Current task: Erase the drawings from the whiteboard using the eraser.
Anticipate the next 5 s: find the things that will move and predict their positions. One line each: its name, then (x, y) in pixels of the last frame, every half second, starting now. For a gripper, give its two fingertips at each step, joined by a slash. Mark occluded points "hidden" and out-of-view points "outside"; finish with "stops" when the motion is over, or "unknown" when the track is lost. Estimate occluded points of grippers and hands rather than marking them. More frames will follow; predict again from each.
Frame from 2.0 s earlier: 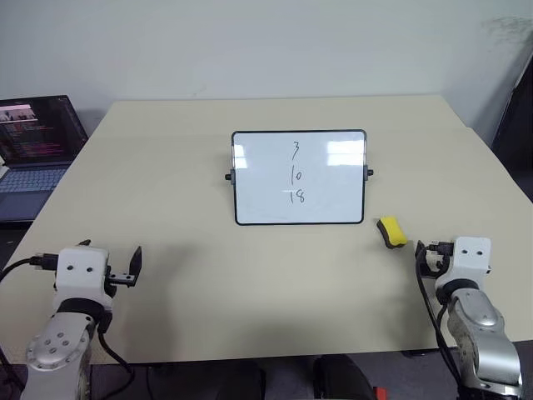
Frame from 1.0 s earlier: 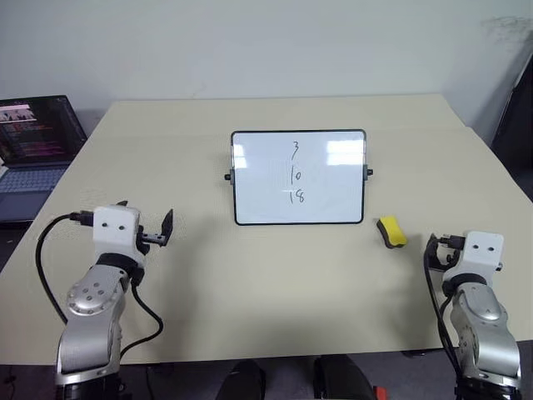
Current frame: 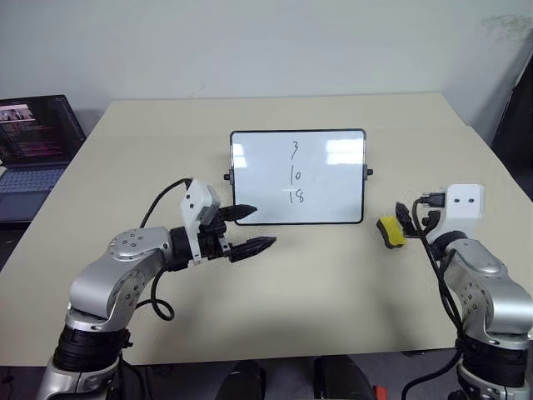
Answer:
yellow and black eraser: (391, 232) (391, 232) (391, 232) (391, 232) (391, 232) (391, 232) (391, 232) (391, 232) (391, 232) (391, 228) (385, 198)
left gripper: (257, 208)/(277, 238) (262, 222)/(275, 257) (266, 223)/(277, 261) (269, 223)/(281, 260) (269, 222)/(281, 259) (269, 222)/(281, 258) (269, 222)/(281, 258) (269, 222)/(281, 258) (269, 221)/(281, 258) (268, 218)/(280, 254) (260, 205)/(277, 237)
right gripper: (396, 202)/(446, 199) (377, 222)/(420, 212) (369, 228)/(408, 217) (366, 227)/(405, 216) (369, 227)/(406, 217) (370, 226)/(408, 216) (371, 223)/(409, 216) (371, 219)/(411, 215) (371, 221)/(408, 216) (378, 217)/(398, 215) (373, 190)/(394, 186)

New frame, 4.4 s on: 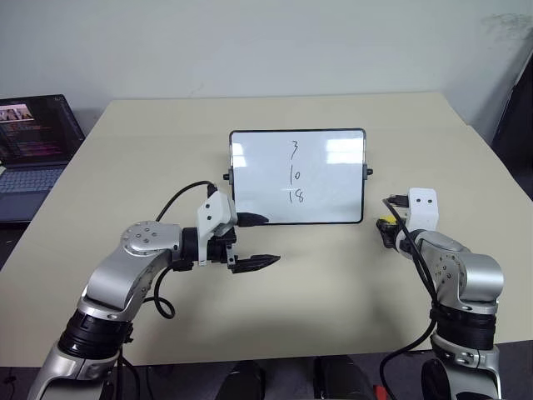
yellow and black eraser: (391, 232) (386, 202) (381, 172) (350, 146) (319, 136) (305, 142) (299, 145) (296, 145) (295, 156) (298, 159) (302, 161)
left gripper: (269, 220)/(281, 257) (261, 207)/(278, 240) (253, 194)/(275, 222) (245, 192)/(271, 213) (239, 193)/(267, 210) (238, 190)/(266, 208) (237, 189)/(266, 206) (235, 186)/(264, 204) (230, 181)/(260, 198) (229, 178)/(259, 195) (228, 175)/(259, 192)
right gripper: (378, 221)/(399, 218) (374, 194)/(394, 190) (370, 167)/(390, 162) (339, 146)/(359, 140) (309, 139)/(328, 131) (296, 146)/(314, 137) (289, 150)/(308, 140) (287, 150)/(306, 140) (286, 160)/(304, 151) (289, 163)/(308, 154) (293, 165)/(311, 156)

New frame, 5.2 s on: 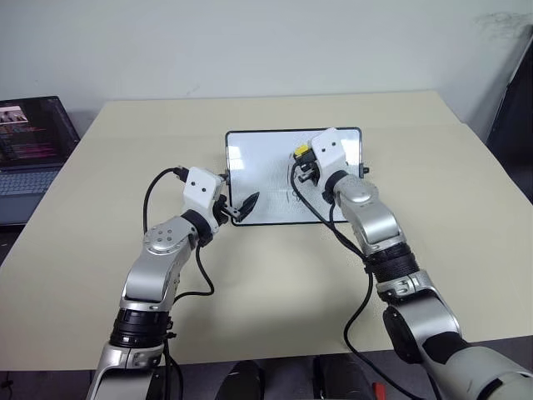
yellow and black eraser: (307, 158) (299, 156) (291, 154) (296, 159) (304, 163) (318, 166) (330, 175) (334, 188) (313, 179) (293, 170) (288, 169)
right gripper: (298, 162)/(316, 153) (290, 160)/(309, 151) (282, 158)/(301, 149) (287, 163)/(305, 153) (294, 169)/(312, 157) (309, 172)/(327, 161) (321, 179)/(339, 170) (325, 190)/(342, 181) (305, 183)/(322, 173) (285, 175)/(302, 164) (280, 175)/(296, 163)

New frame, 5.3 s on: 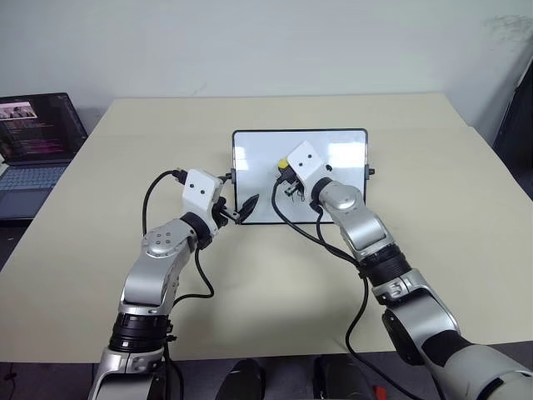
yellow and black eraser: (291, 171) (305, 178) (316, 181) (311, 175) (306, 178) (300, 181) (303, 182) (308, 183) (301, 186) (284, 187) (305, 182)
right gripper: (282, 177)/(299, 165) (297, 185)/(313, 172) (307, 187)/(324, 175) (303, 181)/(319, 169) (298, 184)/(314, 171) (293, 187)/(308, 173) (296, 189)/(311, 174) (301, 189)/(315, 175) (294, 193)/(308, 178) (277, 193)/(291, 179) (298, 188)/(312, 174)

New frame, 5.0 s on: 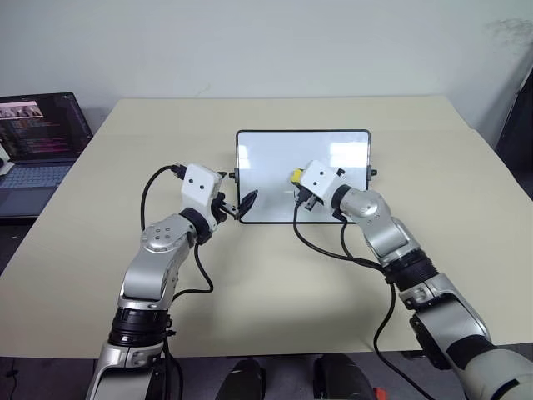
yellow and black eraser: (305, 182) (323, 182) (338, 179) (348, 189) (355, 200) (321, 187) (299, 180) (288, 174) (293, 183) (292, 190) (297, 200)
left gripper: (227, 173)/(257, 189) (228, 171)/(259, 188) (234, 181)/(264, 198) (239, 200)/(267, 221) (240, 206)/(267, 228) (244, 204)/(272, 225) (245, 205)/(273, 226) (244, 207)/(272, 227) (244, 205)/(272, 225) (244, 203)/(272, 224) (244, 197)/(272, 219)
right gripper: (298, 188)/(312, 174) (316, 188)/(331, 174) (330, 184)/(346, 173) (339, 191)/(356, 183) (346, 202)/(363, 193) (312, 190)/(331, 181) (291, 185)/(308, 174) (280, 180)/(297, 168) (285, 189)/(301, 177) (284, 197)/(299, 184) (290, 206)/(305, 193)

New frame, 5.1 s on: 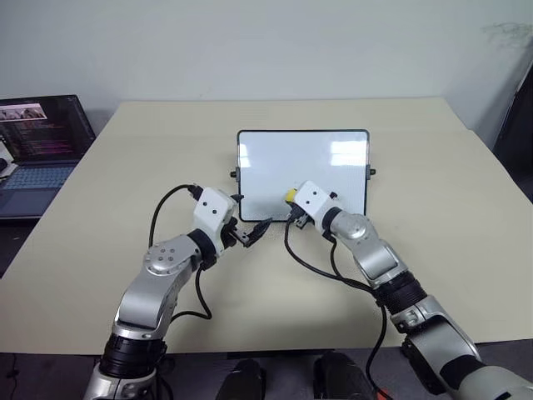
yellow and black eraser: (299, 202) (331, 199) (316, 196) (293, 189) (281, 192) (287, 194) (305, 198) (320, 200) (330, 203) (304, 204) (290, 202)
left gripper: (244, 196)/(272, 217) (246, 192)/(274, 213) (247, 190)/(275, 212) (244, 193)/(273, 215) (244, 194)/(273, 216) (243, 195)/(272, 216) (244, 194)/(272, 215) (242, 194)/(270, 216) (240, 193)/(268, 216) (236, 192)/(264, 213) (233, 193)/(261, 215)
right gripper: (291, 208)/(306, 195) (324, 206)/(339, 193) (309, 202)/(324, 189) (286, 196)/(301, 182) (274, 198)/(289, 185) (280, 201)/(295, 187) (298, 204)/(313, 190) (313, 206)/(327, 192) (323, 210)/(337, 196) (297, 211)/(311, 197) (282, 208)/(297, 194)

